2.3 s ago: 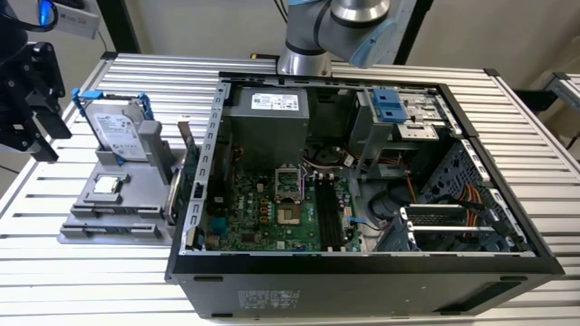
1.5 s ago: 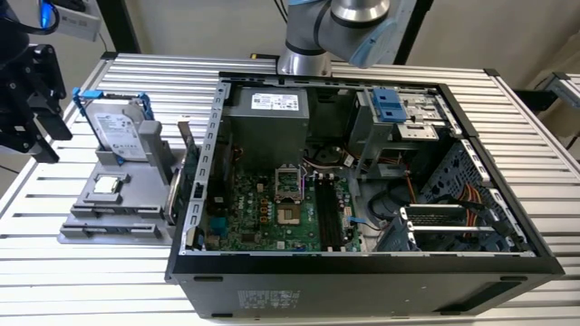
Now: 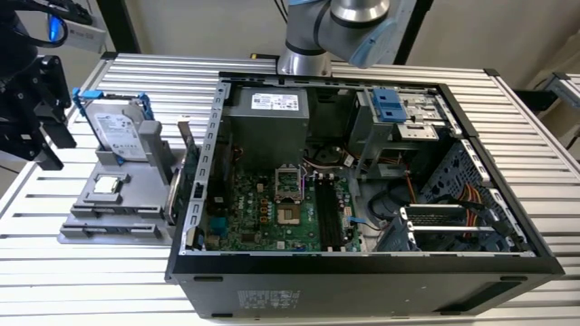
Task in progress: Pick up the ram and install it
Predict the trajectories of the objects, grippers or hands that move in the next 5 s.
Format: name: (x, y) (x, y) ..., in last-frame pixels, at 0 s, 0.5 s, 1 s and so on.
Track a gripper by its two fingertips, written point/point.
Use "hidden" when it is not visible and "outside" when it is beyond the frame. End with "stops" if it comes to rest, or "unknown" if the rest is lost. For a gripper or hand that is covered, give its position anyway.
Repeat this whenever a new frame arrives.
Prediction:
gripper: (70, 124)/(38, 177) (71, 127)/(39, 180) (73, 129)/(41, 182) (74, 131)/(42, 184) (75, 133)/(44, 186) (77, 134)/(46, 187) (77, 135)/(46, 187) (77, 135)/(46, 188) (78, 137)/(48, 190) (80, 140)/(51, 192) (83, 142)/(54, 194)

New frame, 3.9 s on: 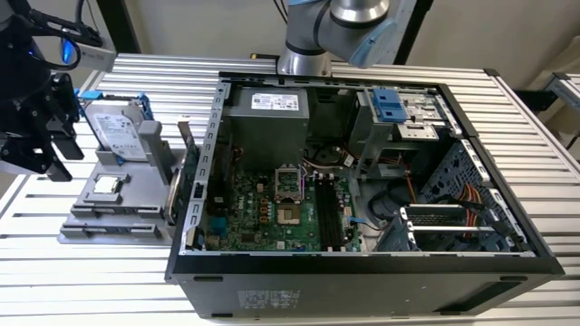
gripper: (78, 137)/(48, 189) (80, 139)/(50, 192) (82, 141)/(53, 194) (84, 143)/(56, 195) (86, 144)/(58, 196) (87, 146)/(60, 198) (89, 148)/(62, 199) (90, 149)/(64, 200) (92, 151)/(66, 202) stops

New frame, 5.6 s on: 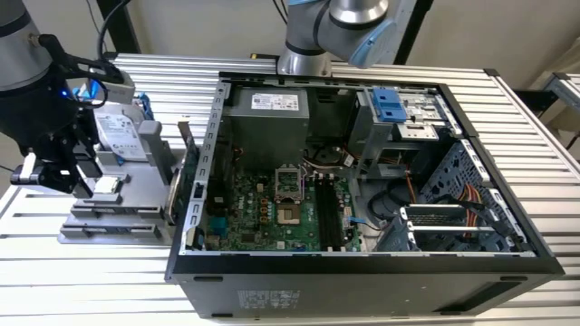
gripper: (96, 156)/(72, 206) (98, 158)/(74, 208) (99, 161)/(75, 211) (101, 163)/(77, 213) (102, 166)/(79, 215) (104, 168)/(82, 217) (106, 170)/(84, 219) (107, 172)/(85, 221) (108, 174)/(87, 223) (109, 176)/(88, 225) (111, 179)/(89, 227)

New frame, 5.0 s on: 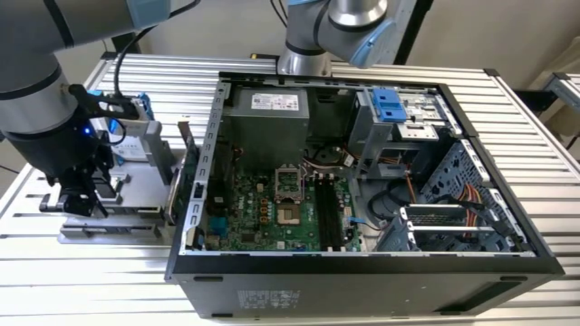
gripper: (111, 179)/(89, 227) (112, 181)/(91, 230) (112, 184)/(91, 233) (113, 187)/(92, 236) (114, 189)/(93, 238) (115, 191)/(94, 240) (116, 193)/(95, 242) (117, 195)/(96, 243) (118, 196)/(97, 245) stops

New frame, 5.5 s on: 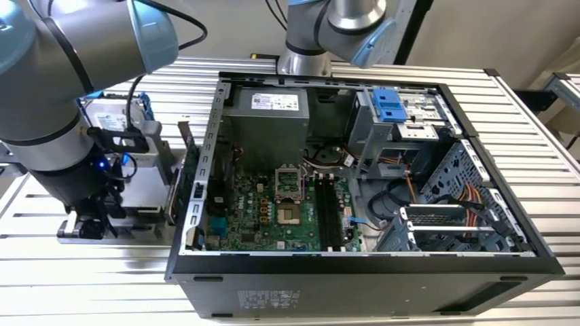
gripper: (121, 200)/(100, 249) (120, 201)/(100, 249) (120, 202)/(99, 250) (120, 203)/(100, 252) (120, 203)/(100, 252) (120, 204)/(100, 252) (120, 204)/(100, 252) (113, 230)/(113, 230) stops

